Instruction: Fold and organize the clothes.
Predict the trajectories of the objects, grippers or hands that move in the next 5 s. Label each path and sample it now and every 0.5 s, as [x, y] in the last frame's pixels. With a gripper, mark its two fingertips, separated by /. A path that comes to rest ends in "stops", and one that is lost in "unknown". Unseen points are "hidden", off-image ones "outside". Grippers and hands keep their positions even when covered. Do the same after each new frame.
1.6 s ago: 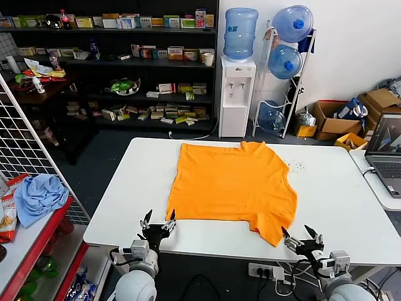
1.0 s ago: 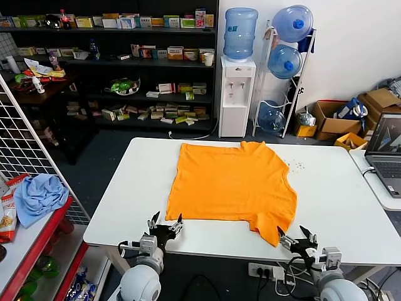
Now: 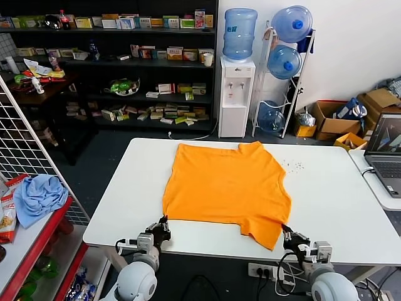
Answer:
orange T-shirt: [228, 188] [229, 186] [229, 184] [230, 181] [229, 180] [229, 180] [229, 180] [231, 182] [233, 189] [232, 201] [231, 207]
robot's left gripper: [165, 218]/[167, 218] [162, 218]/[163, 218] [164, 207]/[166, 207] [170, 192]/[171, 192] [176, 184]/[180, 185] [161, 190]/[178, 193] [159, 194]/[179, 196] [164, 201]/[172, 202] [167, 210]/[168, 210] [162, 223]/[163, 223] [157, 226]/[166, 228]
robot's right gripper: [284, 226]/[282, 226] [291, 231]/[289, 231] [292, 218]/[290, 219] [291, 194]/[290, 195] [287, 189]/[281, 191] [297, 202]/[279, 206] [299, 207]/[280, 211] [293, 212]/[286, 213] [297, 219]/[296, 220] [298, 235]/[296, 236] [302, 230]/[292, 233]

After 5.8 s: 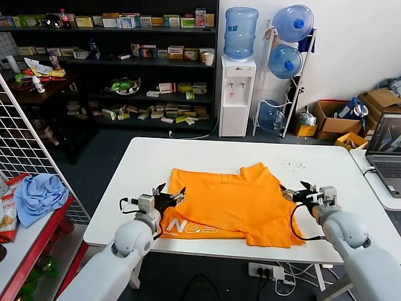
orange T-shirt: [231, 207] [231, 207] [231, 207] [230, 206] [230, 206] [230, 211] [230, 219] [232, 221] [232, 221] [231, 221] [220, 218]
robot's left gripper: [165, 186]/[186, 190] [172, 169]/[192, 172] [166, 174]/[184, 177] [173, 176]/[180, 177] [174, 174]/[175, 174] [169, 179]/[170, 179] [170, 203]/[171, 203] [165, 209]/[176, 211] [159, 216]/[180, 217] [164, 215]/[175, 216] [166, 214]/[168, 214]
robot's right gripper: [301, 181]/[280, 184] [290, 171]/[271, 173] [274, 174]/[260, 176] [265, 178]/[261, 178] [271, 175]/[269, 175] [283, 185]/[281, 186] [287, 218]/[285, 219] [294, 225]/[281, 229] [300, 227]/[276, 235] stops

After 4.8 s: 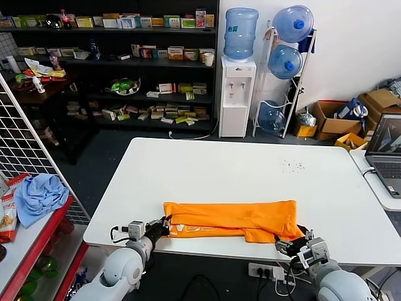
orange T-shirt: [231, 221] [204, 215] [178, 209] [192, 208] [202, 210] stops
robot's left gripper: [169, 216]/[172, 217] [146, 204]/[147, 204] [116, 191]/[118, 191] [155, 190]/[157, 190] [196, 196]/[198, 196] [220, 200]/[228, 199] [197, 196]/[217, 195] [162, 204]/[182, 206] [162, 204]/[180, 206] [169, 206]/[187, 208] [176, 207]/[183, 208]
robot's right gripper: [299, 227]/[275, 235] [297, 223]/[273, 230] [298, 216]/[274, 222] [302, 203]/[277, 208] [304, 202]/[279, 207] [300, 203]/[276, 207] [298, 207]/[273, 212] [296, 208]/[272, 214] [296, 211]/[271, 217] stops

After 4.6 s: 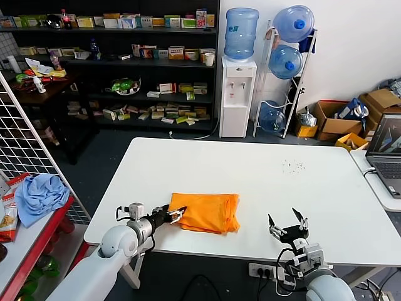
orange T-shirt: [204, 213] [201, 212] [164, 204] [119, 194] [94, 187] [91, 184] [83, 177] [108, 183] [132, 189] [157, 194] [185, 195]
robot's left gripper: [171, 206]/[187, 209] [175, 206]/[181, 206] [153, 202]/[154, 202] [96, 186]/[98, 186] [64, 167]/[66, 167] [74, 165]/[76, 166] [66, 155]/[68, 156] [78, 158]/[80, 159] [130, 175]/[131, 176] [179, 191]/[181, 192] [217, 187]/[220, 188]
robot's right gripper: [294, 210]/[270, 216] [293, 210]/[269, 216] [290, 208]/[266, 214] [284, 207]/[260, 213] [282, 207]/[258, 213] [283, 210]/[259, 216] [282, 211]/[258, 216] [283, 212]/[259, 217] [287, 212]/[263, 217] [294, 211]/[270, 217] [302, 214]/[277, 219]

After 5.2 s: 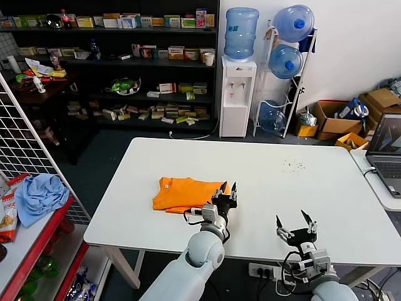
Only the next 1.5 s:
robot's left gripper: [224, 184]/[232, 184] [193, 185]/[214, 188] [147, 194]/[170, 201] [138, 194]/[161, 202]
robot's right gripper: [303, 213]/[278, 218] [300, 207]/[275, 212] [295, 204]/[270, 207] [295, 204]/[270, 206]

